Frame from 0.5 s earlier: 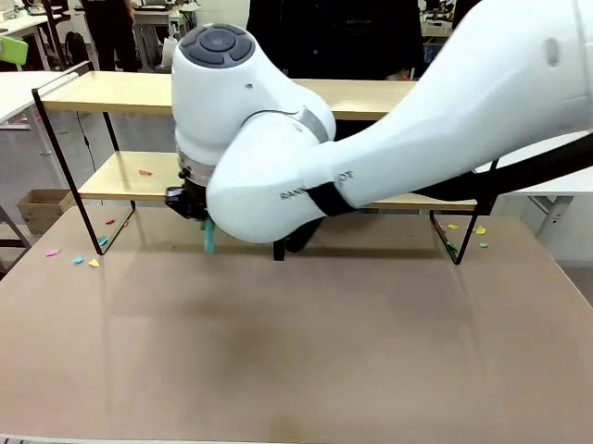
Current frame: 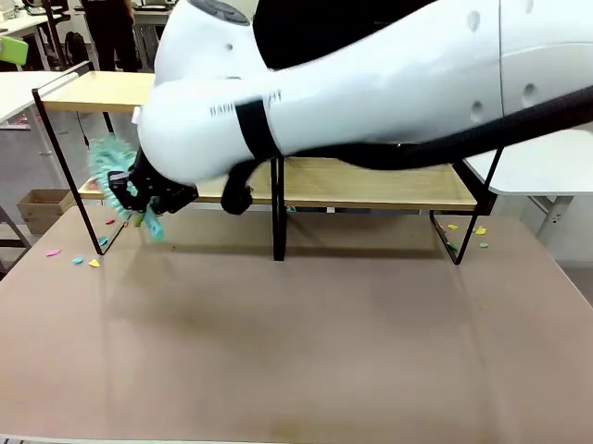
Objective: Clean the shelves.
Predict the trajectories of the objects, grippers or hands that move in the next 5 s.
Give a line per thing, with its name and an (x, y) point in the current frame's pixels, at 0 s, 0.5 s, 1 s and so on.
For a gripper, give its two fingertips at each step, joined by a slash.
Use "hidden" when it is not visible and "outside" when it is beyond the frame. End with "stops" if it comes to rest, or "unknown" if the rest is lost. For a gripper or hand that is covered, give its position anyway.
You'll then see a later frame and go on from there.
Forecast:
turquoise microfiber duster: (120, 181) (142, 202) (164, 222) (209, 210) (395, 173) (492, 112) (566, 69) (554, 88) (548, 93) (531, 151) (509, 278)
orange paper scrap: (92, 186) (72, 235) (53, 285) stops
pink paper scrap: (93, 181) (77, 249) (61, 317) stops
left gripper: (25, 54)/(2, 85) (25, 54)/(2, 85) (25, 54)/(2, 85) (25, 54)/(2, 85) (24, 54)/(2, 85) (24, 54)/(2, 85) (24, 54)/(2, 85) (25, 54)/(2, 85) (28, 55)/(3, 87) (47, 95)/(22, 125) (83, 190)/(63, 217)
right gripper: (135, 225)/(150, 219) (179, 231)/(192, 229) (223, 238)/(233, 239) (265, 226)/(277, 231) (459, 209)/(468, 221) outside outside outside outside outside outside

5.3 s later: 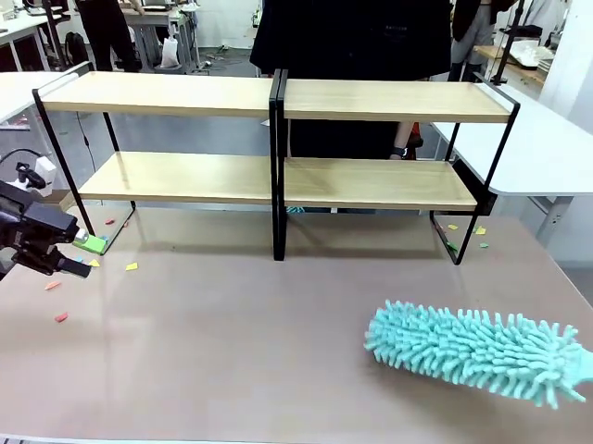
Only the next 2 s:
turquoise microfiber duster: (496, 354) (472, 343) (464, 342) stops
left gripper: (104, 247)/(88, 272) (90, 236)/(71, 259) stops
right gripper: outside (587, 371)/(590, 381) (569, 353)/(580, 373) (556, 272)/(572, 301) outside

